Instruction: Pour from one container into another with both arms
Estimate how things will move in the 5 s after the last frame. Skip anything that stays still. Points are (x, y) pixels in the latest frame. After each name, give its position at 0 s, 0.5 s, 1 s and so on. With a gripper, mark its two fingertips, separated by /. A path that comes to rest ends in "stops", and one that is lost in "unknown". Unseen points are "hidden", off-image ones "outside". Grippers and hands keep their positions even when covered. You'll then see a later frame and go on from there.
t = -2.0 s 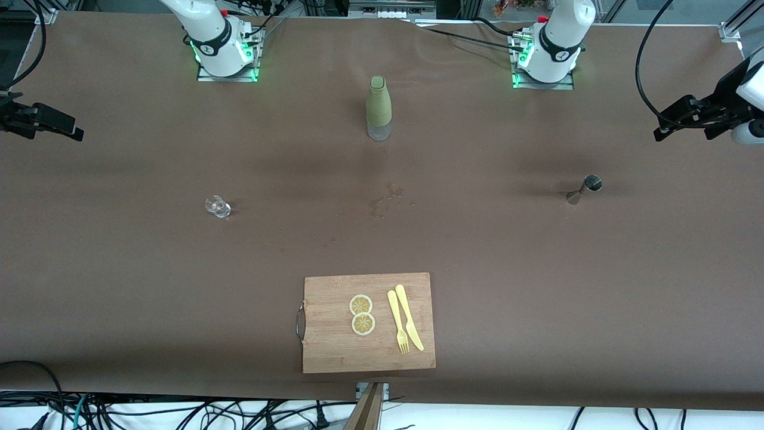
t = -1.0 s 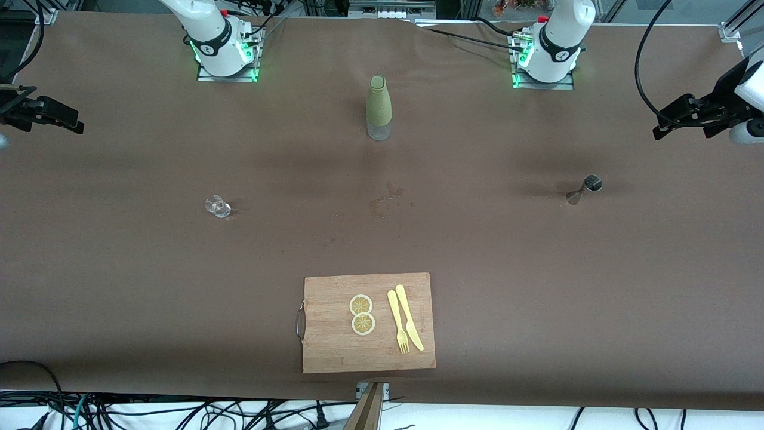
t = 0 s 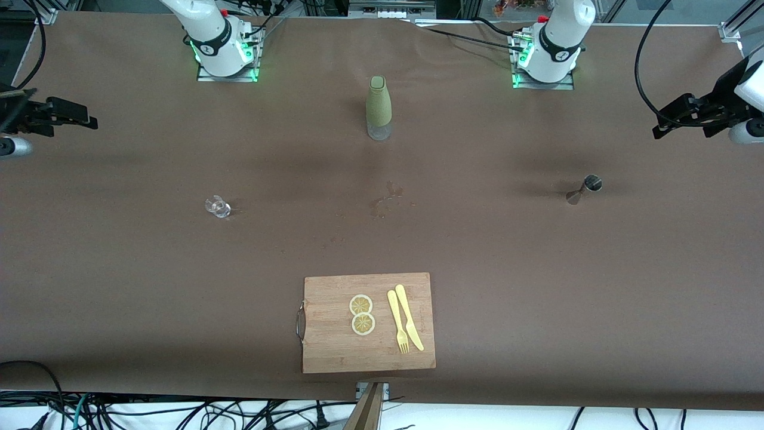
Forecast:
robot's left gripper: (656, 134)/(703, 132) (657, 134)/(704, 132) (670, 137)/(716, 138) (695, 148)/(739, 160) (690, 161)/(722, 183) (683, 164)/(701, 194) (651, 176)/(663, 207) (617, 189)/(629, 216) (597, 186)/(606, 214) (582, 187)/(588, 213) (577, 186)/(581, 208)
robot's right gripper: (53, 131)/(94, 125) (54, 152)/(75, 126) (87, 178)/(94, 143) (130, 202)/(133, 168) (170, 217)/(174, 186) (202, 223)/(209, 194) (220, 226)/(227, 197) (225, 225)/(231, 196) (231, 220)/(234, 199) (234, 212)/(235, 208) (236, 214)/(237, 210)

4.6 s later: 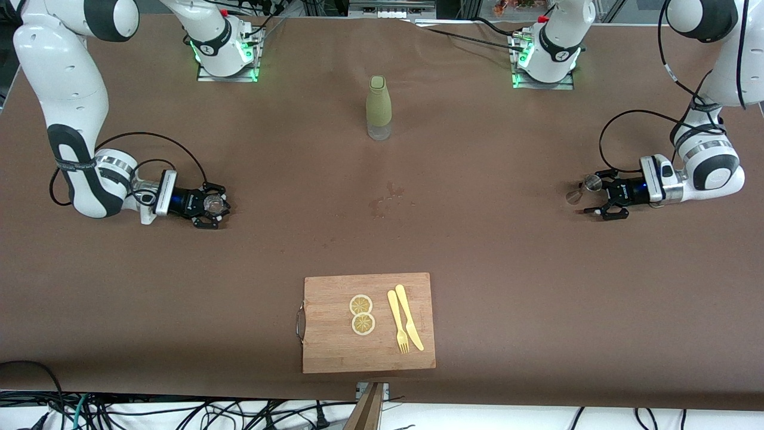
small clear glass cup: (215, 205) (218, 214) (221, 221) (224, 223) (230, 226) (249, 224) (295, 223) (327, 214) (345, 211) (347, 207) (337, 201)
steel jigger: (584, 189) (584, 189) (584, 189) (585, 191) (586, 190) (578, 193) (544, 210) (485, 225) (434, 231) (400, 227) (381, 218)
robot's left gripper: (580, 187)/(585, 211) (577, 186)/(581, 207) (577, 188)/(580, 204) (577, 191)/(578, 199) (580, 191)/(581, 197) (574, 192)/(575, 199) (538, 212)/(538, 219) (475, 225)/(476, 232) (427, 232)/(428, 240) (395, 227)/(397, 235) (377, 219)/(380, 226)
robot's right gripper: (234, 212)/(235, 208) (237, 216)/(238, 212) (245, 227)/(246, 223) (246, 228)/(246, 224) (253, 230)/(254, 225) (273, 228)/(273, 223) (318, 226)/(317, 221) (345, 218)/(345, 213) (364, 213)/(364, 208) (362, 210)/(362, 205) (350, 205)/(350, 200)

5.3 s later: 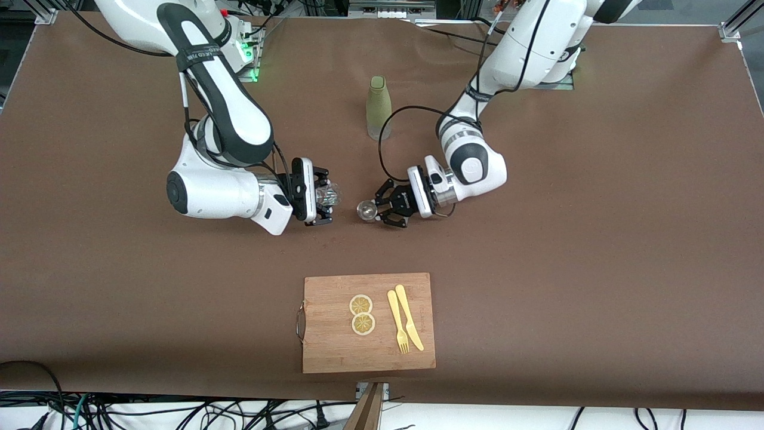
small clear glass cup: (327, 196) (324, 194) (323, 190) (323, 186) (323, 182) (323, 179) (323, 176) (323, 173) (289, 172) (226, 170) (229, 184)
steel jigger: (368, 211) (349, 200) (346, 200) (344, 200) (342, 201) (340, 199) (338, 197) (335, 195) (350, 209) (396, 231) (465, 232)
robot's left gripper: (364, 211)/(366, 218) (345, 199)/(348, 206) (345, 199)/(348, 206) (339, 199)/(342, 206) (341, 203)/(344, 209) (338, 201)/(340, 207) (336, 198)/(339, 205) (336, 198)/(339, 205) (345, 210)/(348, 217) (386, 230)/(391, 237) (454, 238)/(456, 246)
robot's right gripper: (338, 200)/(338, 195) (333, 198)/(332, 193) (330, 197)/(329, 192) (327, 192)/(326, 188) (328, 188)/(327, 184) (328, 188)/(328, 184) (328, 189)/(328, 184) (331, 181)/(330, 176) (311, 177)/(309, 172) (249, 172)/(248, 167) (249, 188)/(248, 184)

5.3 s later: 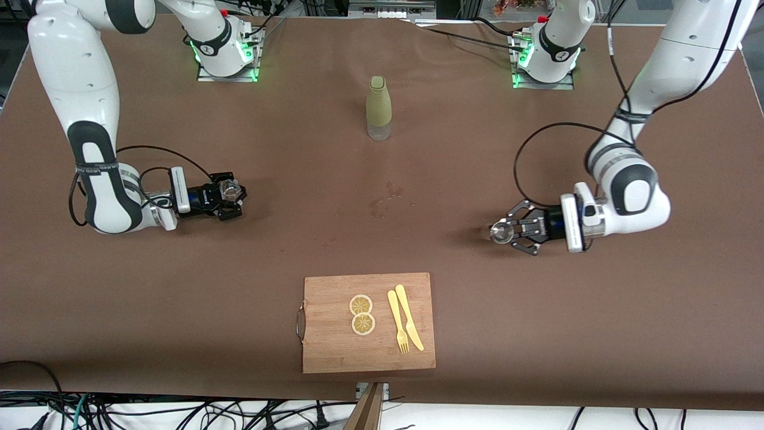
small clear glass cup: (230, 191) (233, 209) (236, 216) stops
steel jigger: (499, 233) (551, 196) (569, 177) (579, 171) (584, 172) stops
robot's left gripper: (490, 228)/(492, 237) (542, 196)/(541, 204) (565, 175)/(563, 182) (575, 168)/(573, 174) (581, 170)/(578, 176) (583, 172)/(579, 182) (599, 165)/(590, 190) (644, 162)/(637, 191) (711, 138)/(713, 176) (730, 110)/(755, 144) (702, 108)/(745, 125)
robot's right gripper: (251, 193)/(251, 189) (253, 212)/(253, 208) (258, 223)/(259, 219) (256, 229)/(258, 216) (233, 235)/(235, 206) (186, 225)/(187, 196) (137, 218)/(144, 185) (87, 194)/(103, 162) (48, 156)/(80, 130) (55, 132)/(100, 123) (23, 134)/(74, 134)

